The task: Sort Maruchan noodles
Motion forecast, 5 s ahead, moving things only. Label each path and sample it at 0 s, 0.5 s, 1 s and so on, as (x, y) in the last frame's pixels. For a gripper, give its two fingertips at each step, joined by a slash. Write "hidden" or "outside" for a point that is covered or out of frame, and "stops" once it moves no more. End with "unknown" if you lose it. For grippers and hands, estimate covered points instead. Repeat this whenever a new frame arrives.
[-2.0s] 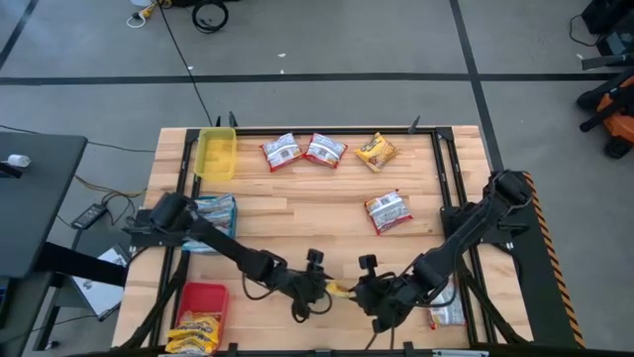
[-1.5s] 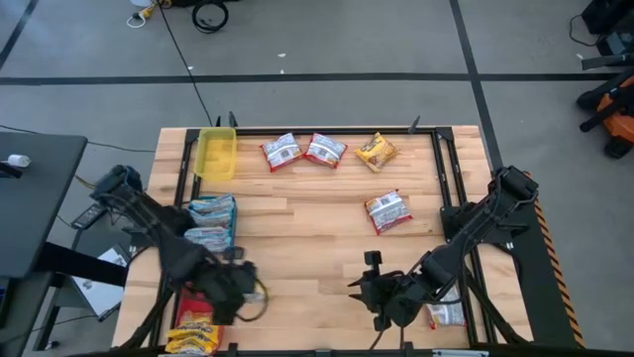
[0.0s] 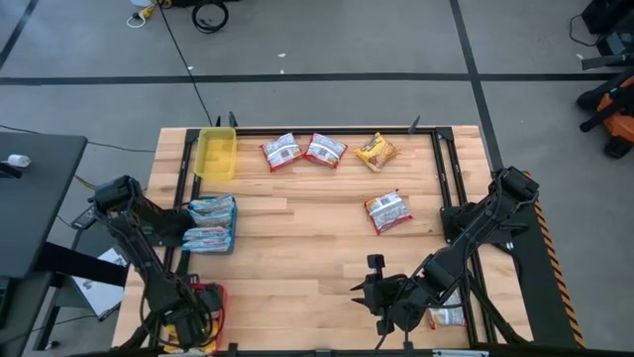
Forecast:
yellow noodle packet: (376, 152) (376, 152) (376, 152) (376, 152) (376, 152) (376, 152) (376, 152) (376, 152) (376, 152) (374, 154) (347, 237)
robot's left gripper: (195, 310)/(196, 325) (191, 312)/(190, 328) (190, 311)/(192, 328) (201, 281)/(202, 297) (200, 303)/(201, 303) (205, 313)/(205, 313) (198, 308)/(202, 317) (211, 286)/(215, 297) (215, 281)/(217, 293) (226, 272)/(227, 285) (263, 273)/(263, 288)
robot's right gripper: (353, 300)/(352, 291) (353, 300)/(352, 291) (354, 299)/(353, 290) (354, 298)/(353, 289) (357, 302)/(356, 293) (358, 303)/(357, 294) (353, 281)/(353, 273) (365, 195)/(369, 185) (368, 173)/(377, 161) (372, 171)/(372, 170) (342, 225)/(342, 225)

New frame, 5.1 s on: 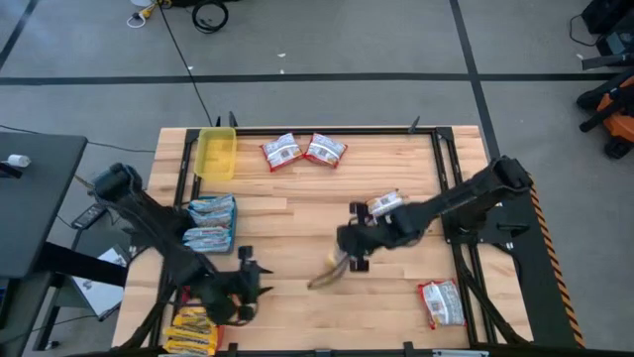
yellow noodle packet: (342, 254) (341, 257) (341, 261) (339, 264) (336, 267) (265, 283) (209, 297) (209, 300) (204, 308) (202, 303) (201, 297)
robot's left gripper: (273, 274)/(273, 288) (315, 281)/(316, 300) (331, 266)/(339, 284) (334, 249)/(345, 264) (337, 261)/(340, 270) (282, 285)/(281, 296) (198, 296)/(201, 305) (203, 292)/(203, 303) (189, 294)/(189, 305) (199, 294)/(197, 304) (207, 287)/(205, 298)
robot's right gripper: (340, 236)/(340, 236) (344, 259)/(344, 258) (340, 249)/(340, 248) (341, 249)/(341, 249) (345, 259)/(346, 254) (358, 274)/(359, 268) (353, 278)/(354, 273) (350, 274)/(351, 268) stops

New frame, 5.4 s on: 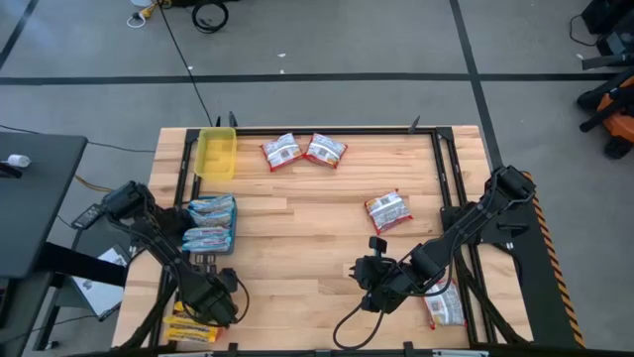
red and white noodle packet: (388, 211) (388, 211) (387, 211) (386, 210) (357, 215) (345, 217) (347, 218) (344, 209) (325, 175) (280, 145) (228, 143)
robot's left gripper: (206, 277)/(206, 292) (199, 278)/(202, 296) (254, 244)/(259, 264) (272, 240)/(276, 258) (308, 244)/(310, 262) (335, 236)/(338, 252) (346, 222)/(347, 237) (345, 221)/(345, 221) (338, 188)/(338, 188) (274, 144)/(274, 144) (224, 146)/(225, 146)
robot's right gripper: (350, 275)/(351, 270) (350, 272)/(350, 266) (391, 231)/(392, 225) (402, 217)/(403, 212) (357, 238)/(357, 232) (373, 262)/(373, 255) (384, 283)/(384, 276) (383, 282)/(383, 274) (384, 285)/(384, 278) (391, 312)/(391, 304) (388, 317)/(388, 310)

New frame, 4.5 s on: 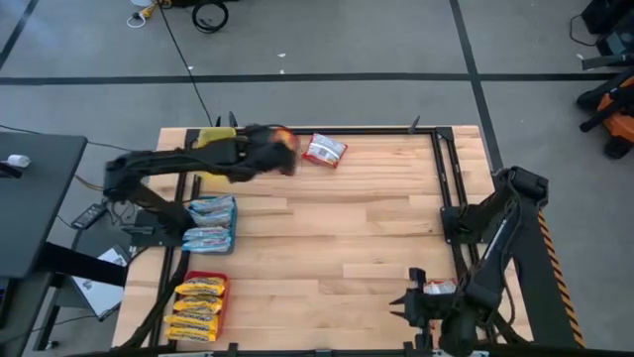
red and white noodle packet: (280, 145) (228, 143) (217, 141) stops
robot's left gripper: (274, 144)/(274, 144) (224, 146)/(225, 146) (213, 141)/(213, 140) (207, 129)/(207, 128) (210, 131)/(210, 130) (210, 128)/(210, 127) (202, 128)/(202, 127) (208, 129)/(209, 123) (217, 119)/(220, 113) (225, 117)/(233, 114) (220, 156)/(221, 156)
robot's right gripper: (391, 312)/(391, 304) (388, 317)/(388, 310) (381, 312)/(381, 304) (372, 301)/(373, 294) (367, 294)/(367, 288) (369, 296)/(369, 290) (367, 293)/(368, 286) (367, 292)/(367, 286) (367, 295)/(368, 289) (365, 301)/(366, 294) (361, 299)/(362, 292)

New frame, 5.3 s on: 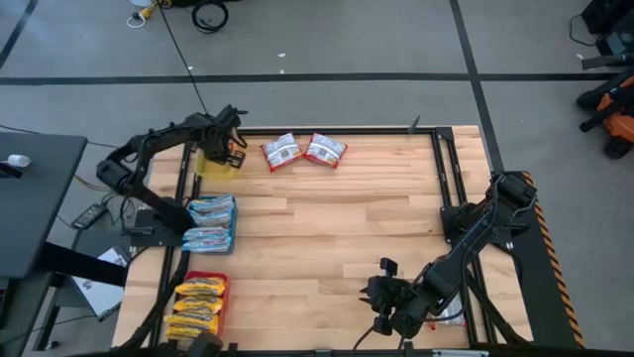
red and white noodle packet: (281, 152) (281, 152) (281, 152) (281, 152) (281, 152) (281, 149) (278, 149) (297, 164) (321, 197) (330, 258) (320, 277)
robot's left gripper: (221, 161)/(222, 161) (228, 144)/(228, 144) (224, 145)/(228, 145) (255, 154)/(264, 161) (283, 162)/(292, 174) (279, 156)/(289, 169) (275, 155)/(276, 157) (285, 154)/(286, 154) (310, 204)/(310, 204) (315, 249)/(315, 250) (310, 278)/(310, 279)
robot's right gripper: (360, 299)/(361, 292) (361, 302)/(362, 295) (362, 302)/(362, 295) (357, 290)/(358, 283) (357, 286)/(358, 277) (359, 290)/(360, 281) (360, 292)/(361, 283) (360, 293)/(361, 284) (359, 276)/(362, 267) (373, 284)/(375, 274) (371, 277)/(373, 267)

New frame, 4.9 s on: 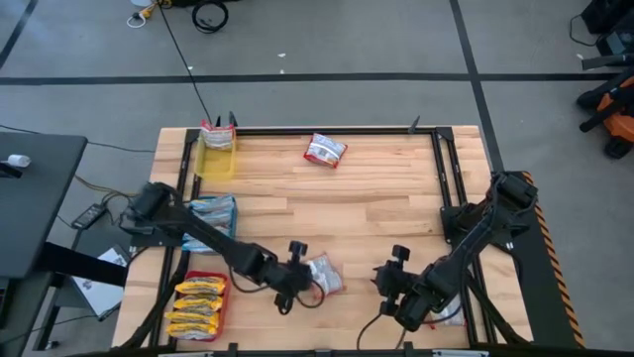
red and white noodle packet: (320, 277) (319, 279) (317, 281) (311, 286) (309, 282) (307, 276) (274, 232) hidden (213, 151) stops
robot's left gripper: (312, 274)/(312, 274) (306, 276)/(302, 287) (332, 243)/(327, 258) (328, 257)/(322, 271) (319, 271)/(314, 280) (304, 255)/(304, 255) (278, 224)/(278, 224) (253, 176)/(253, 176) (210, 132)/(210, 132) (212, 137)/(212, 137) (209, 133)/(210, 135)
robot's right gripper: (372, 279)/(374, 270) (370, 273)/(372, 264) (385, 260)/(387, 251) (381, 255)/(383, 245) (379, 257)/(381, 247) stops

